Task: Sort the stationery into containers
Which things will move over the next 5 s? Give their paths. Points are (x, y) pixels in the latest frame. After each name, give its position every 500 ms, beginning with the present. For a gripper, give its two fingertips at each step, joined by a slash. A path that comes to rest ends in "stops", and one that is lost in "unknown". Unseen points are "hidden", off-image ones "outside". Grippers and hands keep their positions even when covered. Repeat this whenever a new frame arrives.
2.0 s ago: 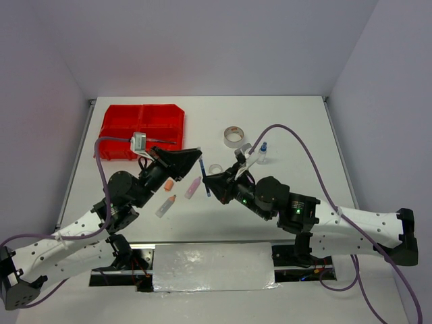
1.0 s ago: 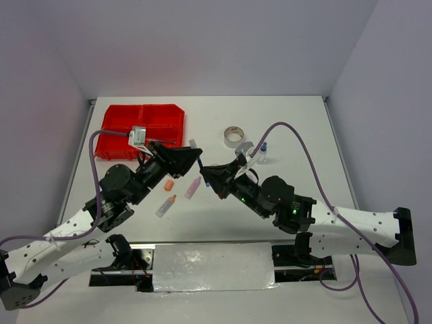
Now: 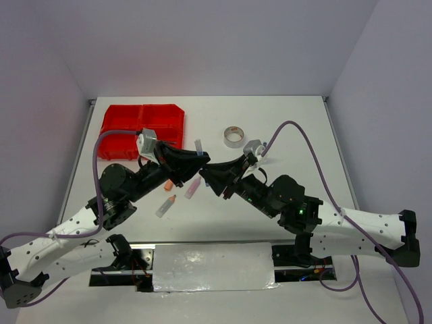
blue pen with clear cap: (203, 163) (204, 175) (203, 179) (202, 182) (201, 183) (202, 182) (203, 181) (204, 180) (204, 177) (200, 172) (192, 164)
robot's left gripper: (207, 154)/(209, 157) (211, 166)/(212, 170) (211, 162)/(213, 181) (208, 153)/(215, 178) (202, 144)/(210, 169) (205, 151)/(209, 163) (208, 156)/(209, 160) (208, 156)/(210, 159) (208, 154)/(209, 157) (202, 147)/(203, 149) (193, 141)/(195, 143)
robot's right gripper: (199, 170)/(204, 164) (198, 177)/(200, 175) (197, 183)/(198, 181) (197, 184)/(198, 182) (196, 185)/(197, 183) (196, 185)/(198, 182) (198, 183)/(199, 181) (200, 181)/(201, 179) (200, 179)/(202, 177) (194, 174)/(196, 171) (186, 165)/(188, 162)

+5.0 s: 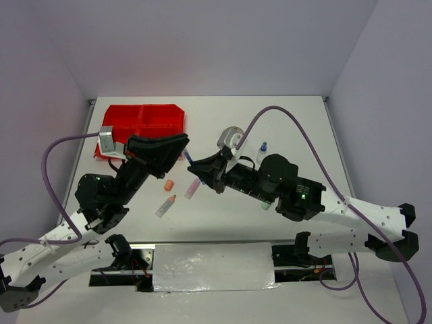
blue pen with clear cap: (192, 164) (190, 166) (194, 179) (197, 180) (198, 178) (198, 176) (197, 172) (189, 178) (185, 176) (169, 138) (158, 127)
robot's left gripper: (194, 141)/(195, 143) (190, 141)/(192, 143) (192, 152)/(199, 157) (193, 154)/(205, 161) (194, 157)/(199, 161) (199, 157)/(202, 159) (195, 155)/(197, 157) (195, 163)/(205, 167) (195, 165)/(198, 166) (152, 117)/(155, 114) (149, 117)/(151, 114)
robot's right gripper: (186, 165)/(188, 162) (185, 168)/(186, 166) (190, 184)/(191, 182) (192, 183)/(194, 181) (192, 181)/(194, 179) (194, 176)/(196, 174) (192, 174)/(194, 172) (185, 182)/(187, 180) (180, 187)/(195, 169) (213, 183)/(234, 170) (227, 187)/(245, 174)

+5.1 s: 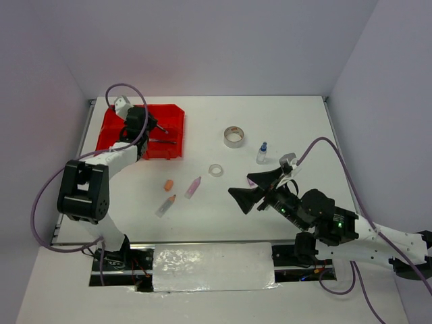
blue pen with clear cap: (156, 125) (160, 134) (161, 143) (163, 145) (164, 145) hidden (164, 145) stops
robot's left gripper: (149, 117)/(151, 115) (152, 127)/(155, 122) (144, 122)/(156, 106) (141, 135)/(161, 125) (153, 173)/(175, 171) (180, 180)/(198, 184) (186, 179)/(198, 183) (188, 187)/(197, 191) (193, 189)/(200, 192) (196, 191)/(203, 194) (186, 195)/(192, 198)
robot's right gripper: (227, 187)/(245, 174) (223, 189)/(242, 174) (218, 186)/(238, 173) (215, 187)/(237, 182) (232, 178)/(255, 178) (241, 178)/(263, 178) (242, 179)/(265, 178) (241, 182)/(263, 180) (241, 183)/(262, 181) (243, 186)/(264, 183) (246, 176)/(258, 173)

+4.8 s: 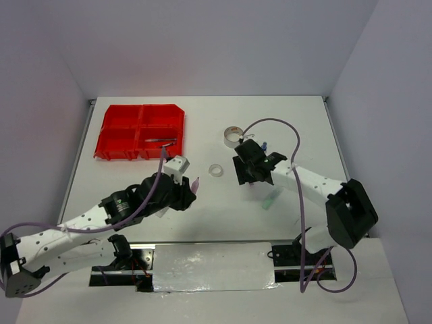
pink highlighter: (193, 190) (186, 194) (187, 198) (187, 198) (188, 198) (205, 201) (216, 205) (215, 207) (213, 207) (212, 205) (210, 203)
pink highlighter cap: (251, 180) (251, 180) (249, 182) (248, 182) (249, 181) (239, 170) (235, 170) (223, 183) (215, 185) (214, 186) (212, 189)
robot's left gripper: (189, 193)/(196, 196) (183, 196)/(189, 199) (183, 198)/(190, 201) (183, 198)/(190, 201) (184, 198)/(191, 201) (208, 197)/(212, 202) (218, 202)/(217, 210) (217, 203)/(215, 212) (214, 204)/(213, 213) (213, 202)/(212, 211) (211, 200)/(210, 209)
robot's right gripper: (243, 178)/(259, 174) (247, 179)/(257, 176) (244, 179)/(252, 176) (243, 179)/(253, 177) (246, 177)/(252, 176) (237, 141)/(241, 141) (234, 167)/(234, 159) (217, 182)/(217, 174) (212, 182)/(212, 174) (211, 183)/(211, 176) (208, 187)/(209, 179)

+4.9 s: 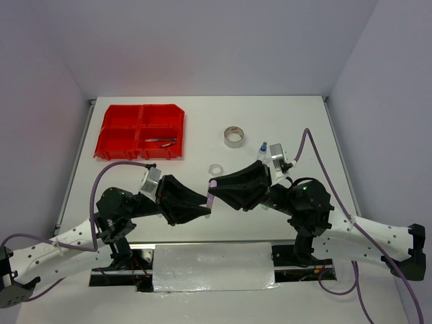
pink highlighter: (210, 203) (209, 202) (208, 199) (209, 196) (208, 195) (207, 196) (206, 198) (207, 201) (210, 205) stops
robot's left gripper: (211, 200)/(210, 209) (209, 198)/(209, 208) (209, 195)/(209, 205) (209, 192)/(209, 202) (210, 191)/(210, 200) (213, 192)/(213, 202) (213, 194)/(212, 204) (212, 197)/(211, 208) (216, 205)/(215, 215) stops
robot's right gripper: (209, 187)/(209, 179) (207, 186)/(207, 179) (205, 195)/(206, 178) (203, 198)/(204, 180) (203, 192)/(204, 185) (200, 194)/(201, 186) (200, 201)/(203, 180) (206, 204)/(212, 176) (204, 193)/(211, 164) (201, 190)/(202, 184) (201, 191)/(203, 183)

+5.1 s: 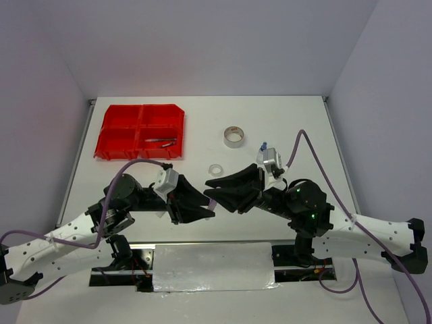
pink highlighter: (211, 207) (207, 201) (195, 195) (213, 192) (215, 173) (219, 176) (221, 180) (221, 178) (214, 175) (150, 138) (126, 127)
pink highlighter cap: (215, 196) hidden (207, 191) (203, 194) (204, 175) (209, 179) (212, 183) (213, 181) (220, 169) hidden hidden
robot's left gripper: (216, 203)/(215, 213) (211, 197)/(212, 206) (202, 187)/(203, 196) (199, 160)/(199, 160) (177, 142)/(195, 156) (211, 176)/(218, 204) (211, 171)/(221, 189) (220, 179)/(223, 184) (217, 172)/(220, 177) (138, 126)/(142, 124) (118, 127)/(119, 123)
robot's right gripper: (201, 190)/(203, 182) (194, 183)/(195, 177) (203, 186)/(205, 181) (211, 187)/(215, 184) (211, 167)/(216, 164) (215, 168)/(220, 166) (218, 172)/(222, 170) (216, 170)/(221, 169) (225, 153)/(242, 154) (256, 146)/(275, 149) (246, 165)/(265, 165)

